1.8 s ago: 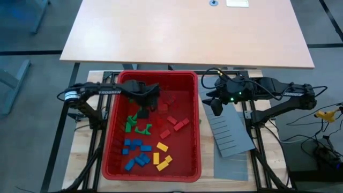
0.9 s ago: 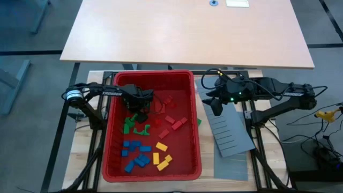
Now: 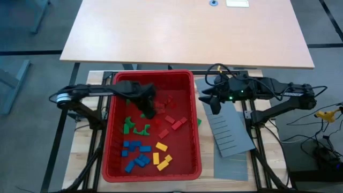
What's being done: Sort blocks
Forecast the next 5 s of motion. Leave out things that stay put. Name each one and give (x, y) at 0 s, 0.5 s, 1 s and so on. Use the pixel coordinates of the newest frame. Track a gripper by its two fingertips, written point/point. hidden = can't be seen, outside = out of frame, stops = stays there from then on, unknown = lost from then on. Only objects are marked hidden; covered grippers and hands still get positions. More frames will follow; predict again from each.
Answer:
green arch block: hidden (165, 88) (175, 103) (179, 102) (184, 102) (200, 103) (209, 113) (205, 128) (207, 132) stops
left gripper: (155, 101)/(153, 106) (167, 88)/(166, 91) (177, 104)/(177, 106) (176, 104)/(176, 110) (175, 104)/(176, 114) (170, 104)/(173, 115) (165, 103)/(169, 115) (155, 104)/(156, 117) (147, 111)/(145, 124) (141, 122)/(139, 134) (141, 124)/(138, 135)
right gripper: (202, 92)/(198, 99) (187, 87)/(185, 96) (179, 87)/(177, 96) (180, 91)/(179, 98) (182, 95)/(181, 99) (198, 99)/(197, 102) (213, 101)/(211, 108) (211, 99)/(206, 109) (210, 97)/(204, 107) (210, 97)/(204, 107) (207, 96)/(202, 105)

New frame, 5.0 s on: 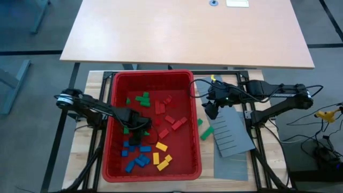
green arch block: hidden hidden (162, 105) (172, 97) (176, 100) (177, 102) (180, 105) (189, 111) (198, 117) (202, 119) (204, 118)
left gripper: (141, 124)/(138, 135) (141, 128)/(139, 132) (162, 107)/(162, 110) (174, 100)/(174, 103) (177, 103)/(177, 106) (177, 104)/(177, 109) (173, 103)/(174, 114) (165, 105)/(166, 117) (157, 107)/(158, 120) (151, 112)/(151, 125) (148, 119)/(145, 130)
right gripper: (207, 96)/(202, 105) (207, 96)/(202, 105) (190, 90)/(189, 98) (182, 88)/(181, 98) (170, 96)/(170, 105) (170, 99)/(170, 105) (176, 101)/(175, 107) (190, 102)/(187, 110) (204, 103)/(200, 113) (208, 103)/(204, 113) (206, 102)/(202, 111)

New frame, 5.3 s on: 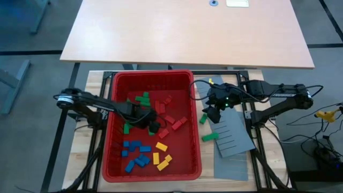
green arch block: (150, 130) (149, 130) (155, 118) (167, 99) (174, 99) (179, 103) (178, 103) (178, 103) (176, 107) (175, 108) (175, 111)
left gripper: (152, 122)/(146, 130) (151, 126)/(147, 130) (158, 116)/(155, 118) (169, 96)/(169, 99) (177, 97)/(177, 99) (181, 101)/(181, 104) (181, 101)/(180, 104) (181, 101)/(180, 104) (178, 105)/(177, 108) (177, 106)/(177, 109) (176, 101)/(178, 111)
right gripper: (206, 102)/(202, 111) (206, 102)/(202, 110) (199, 97)/(196, 105) (188, 88)/(187, 96) (183, 87)/(182, 97) (171, 95)/(171, 105) (170, 96)/(170, 104) (170, 96)/(170, 104) (169, 99)/(170, 107) (169, 100)/(170, 108) (171, 102)/(172, 110)

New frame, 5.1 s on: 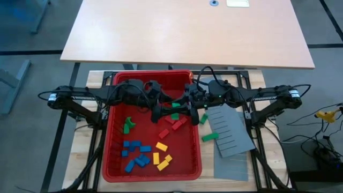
green arch block: (175, 111) (175, 110) (173, 108) (173, 111) (173, 110) (173, 108) (173, 106) (173, 105) (173, 105) (185, 107) (206, 114)
left gripper: (175, 100)/(178, 111) (176, 99)/(177, 110) (176, 105)/(175, 108) (176, 109)/(175, 111) (175, 108)/(175, 110) (175, 106)/(175, 108) (175, 104)/(175, 106) (174, 103)/(174, 109) (172, 102)/(174, 114) (164, 107)/(166, 118) (160, 105)/(163, 116)
right gripper: (171, 102)/(172, 110) (170, 102)/(171, 109) (169, 101)/(169, 107) (169, 99)/(170, 104) (169, 98)/(169, 103) (169, 98)/(170, 105) (170, 99)/(170, 106) (170, 100)/(170, 105) (170, 101)/(169, 105) (182, 103)/(181, 107) (205, 110)/(203, 114)

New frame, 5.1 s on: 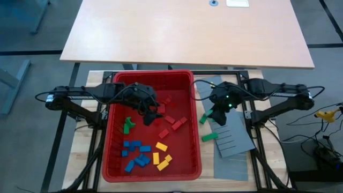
green arch block: (210, 115) (200, 134) stops
green arch block: (129, 122) (129, 122) (129, 122) hidden hidden hidden (154, 109) (176, 91) (185, 95) (188, 96) (189, 93)
left gripper: (160, 105)/(163, 116) (148, 102)/(148, 115) (140, 109)/(137, 122) (135, 114)/(131, 124) (133, 118)/(129, 124) (137, 119)/(133, 123) (155, 107)/(154, 111) (176, 92)/(175, 95) (186, 94)/(185, 97) (190, 96)/(189, 99) (190, 95)/(190, 98)
right gripper: (210, 112)/(207, 116) (210, 105)/(206, 114) (205, 104)/(201, 111) (201, 102)/(198, 109) (199, 101)/(196, 108) (198, 101)/(195, 107) (194, 96)/(192, 103) (188, 86)/(187, 95) (188, 81)/(187, 91) (186, 83)/(185, 93) (182, 88)/(181, 97)

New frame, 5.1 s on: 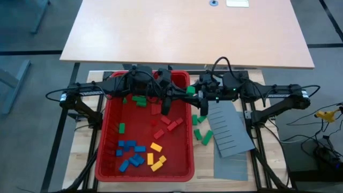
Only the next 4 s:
green arch block: (189, 93) (189, 93) (189, 94) (189, 95) (188, 95) (188, 96) (195, 100) (207, 108) (200, 118)
left gripper: (190, 94)/(190, 98) (190, 95)/(190, 98) (190, 95)/(190, 98) (190, 96)/(189, 99) (189, 96)/(189, 99) (184, 95)/(184, 104) (176, 99)/(175, 112) (167, 102)/(169, 115) (162, 98)/(162, 113)
right gripper: (182, 88)/(180, 98) (181, 89)/(180, 98) (180, 89)/(180, 98) (180, 90)/(180, 98) (180, 91)/(180, 99) (181, 92)/(181, 99) (188, 97)/(188, 102) (203, 107)/(201, 112) (202, 106)/(199, 112)

